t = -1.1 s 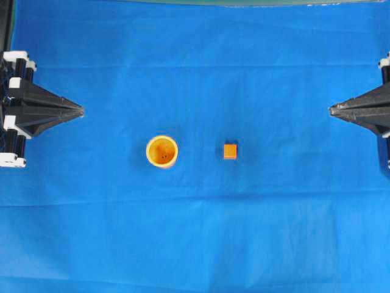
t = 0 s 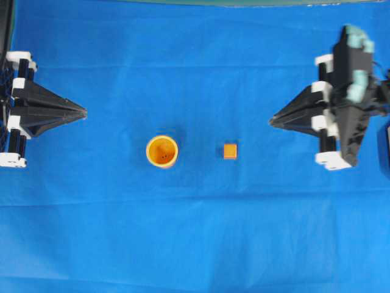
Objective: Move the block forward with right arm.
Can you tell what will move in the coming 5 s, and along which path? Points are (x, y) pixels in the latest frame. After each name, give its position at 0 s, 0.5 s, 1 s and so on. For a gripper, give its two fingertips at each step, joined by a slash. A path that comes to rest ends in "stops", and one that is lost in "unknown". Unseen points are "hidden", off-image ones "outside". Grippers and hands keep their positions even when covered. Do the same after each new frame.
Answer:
small orange block: (230, 151) (230, 151) (230, 151) (230, 151) (230, 151) (230, 152) (230, 152) (231, 152) (242, 148) hidden hidden
robot's right gripper: (264, 133)/(264, 119) (241, 146)/(241, 122) (230, 162)/(232, 123) (218, 169)/(218, 130) (217, 175)/(216, 137) (219, 177)/(218, 140) (218, 176)/(218, 144) (218, 170)/(217, 142) (230, 168)/(228, 137) (236, 191)/(230, 156) (248, 241)/(236, 204)

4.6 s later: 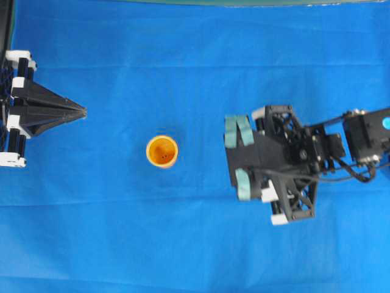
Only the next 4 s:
robot's right gripper: (237, 201)/(230, 166) (251, 253)/(239, 215) outside/(239, 265) outside outside outside stops

